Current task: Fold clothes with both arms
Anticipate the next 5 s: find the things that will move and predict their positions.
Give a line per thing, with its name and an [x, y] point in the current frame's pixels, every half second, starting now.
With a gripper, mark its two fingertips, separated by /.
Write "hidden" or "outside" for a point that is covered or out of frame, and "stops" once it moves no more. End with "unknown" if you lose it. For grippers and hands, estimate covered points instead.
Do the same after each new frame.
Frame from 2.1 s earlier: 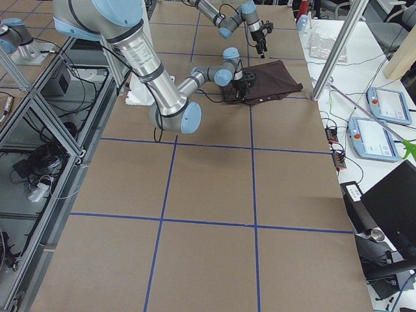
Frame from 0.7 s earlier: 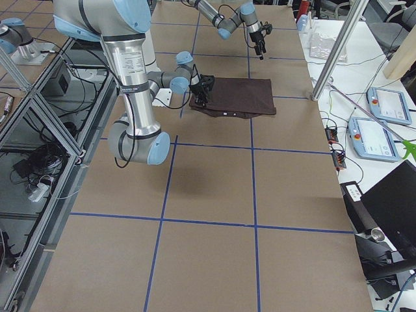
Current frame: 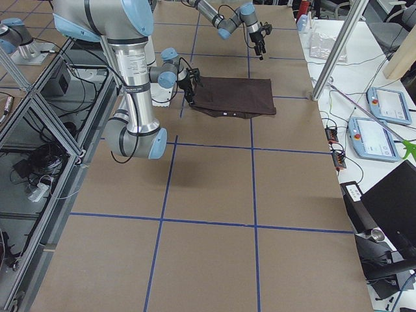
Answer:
robot's right gripper: [193, 95]/[193, 105] [193, 99]/[195, 105] [193, 100]/[195, 104] [192, 101]/[193, 102] [194, 100]/[194, 100] [194, 106]/[194, 106] [190, 110]/[190, 110] [187, 108]/[187, 113] [189, 102]/[190, 112] [195, 103]/[195, 112] [193, 107]/[194, 116]

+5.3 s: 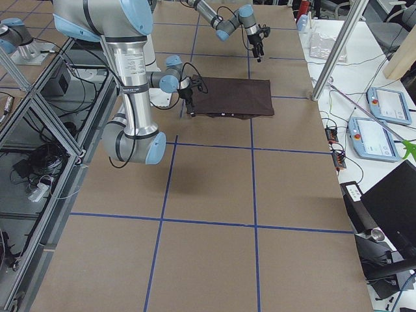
robot's left gripper: [262, 56]/[259, 62] [262, 56]/[259, 62] [262, 56]/[259, 62] [261, 57]/[258, 62] [238, 60]/[236, 64] [213, 66]/[214, 68] [198, 74]/[200, 75] [194, 76]/[196, 77] stops
robot's right gripper: [193, 108]/[194, 116] [194, 111]/[196, 119] [200, 120]/[201, 128] [207, 112]/[208, 121] [207, 94]/[206, 107] [207, 86]/[203, 100] [207, 85]/[203, 99] [207, 85]/[203, 99] [207, 85]/[203, 99] [207, 86]/[203, 100] [206, 88]/[200, 101]

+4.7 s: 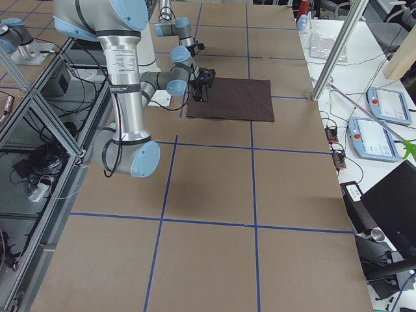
dark brown T-shirt: [231, 99] [231, 99] [231, 99] [231, 99] [231, 99] [231, 99] [230, 98] [227, 96] [225, 94] [217, 94] [213, 93]
robot's left gripper: [194, 77]/[194, 77] [194, 77]/[194, 77] [194, 77]/[194, 77] [194, 77]/[194, 77] [194, 77]/[194, 77] [194, 77]/[194, 77] [194, 77]/[194, 77] [194, 77]/[194, 77] [190, 68]/[190, 68] [183, 52]/[184, 52] [189, 57]/[189, 57]
robot's right gripper: [207, 87]/[203, 101] [202, 88]/[194, 99] [194, 97]/[186, 105] [195, 102]/[188, 108] [195, 104]/[188, 110] [195, 105]/[188, 111] [195, 103]/[190, 108] [195, 104]/[195, 105] [195, 95]/[194, 95] [181, 82]/[180, 82] [193, 83]/[192, 84]

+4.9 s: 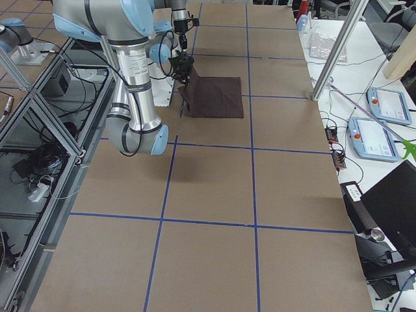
dark brown T-shirt: [212, 93] [215, 94] [218, 95] [220, 95] stops
robot's left gripper: [185, 56]/[185, 56] [202, 56]/[202, 56] [219, 62]/[219, 62] [230, 68]/[230, 68] [231, 71]/[231, 71] [231, 72]/[231, 72] [232, 68]/[233, 71] [233, 63]/[233, 69] stops
robot's right gripper: [188, 84]/[187, 84] [203, 84]/[203, 85] [213, 89]/[213, 90] [222, 91]/[222, 91] [229, 96]/[229, 96] [230, 99]/[230, 100] [232, 94]/[226, 101] [227, 88]/[221, 98] [228, 98]/[224, 107] [248, 112]/[246, 120] [258, 109]/[256, 120]

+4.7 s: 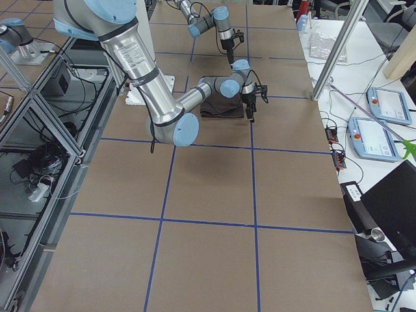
robot's left gripper: [233, 63]/[233, 69] [232, 67]/[232, 74] [231, 75]/[231, 82] [232, 76]/[232, 83] [241, 71]/[242, 79] [249, 64]/[249, 73] [247, 66]/[249, 72] [242, 70]/[244, 76] [242, 69]/[243, 75] [248, 62]/[248, 69] [248, 51]/[247, 58]
robot's right gripper: [255, 112]/[253, 122] [258, 106]/[256, 118] [256, 107]/[255, 119] [256, 107]/[254, 119] [255, 107]/[253, 120] [255, 107]/[253, 119] [255, 107]/[253, 119] [257, 107]/[255, 119] [257, 107]/[255, 119] [256, 108]/[254, 121] [260, 120]/[259, 133]

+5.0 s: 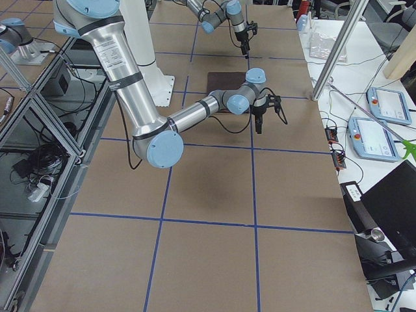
robot's left gripper: [248, 50]/[247, 58] [240, 21]/[236, 28] outside/[232, 3] outside outside outside stops
robot's right gripper: [260, 120]/[259, 134] [250, 150]/[254, 167] [214, 190]/[216, 212] [199, 197]/[198, 220] [197, 198]/[195, 221] stops

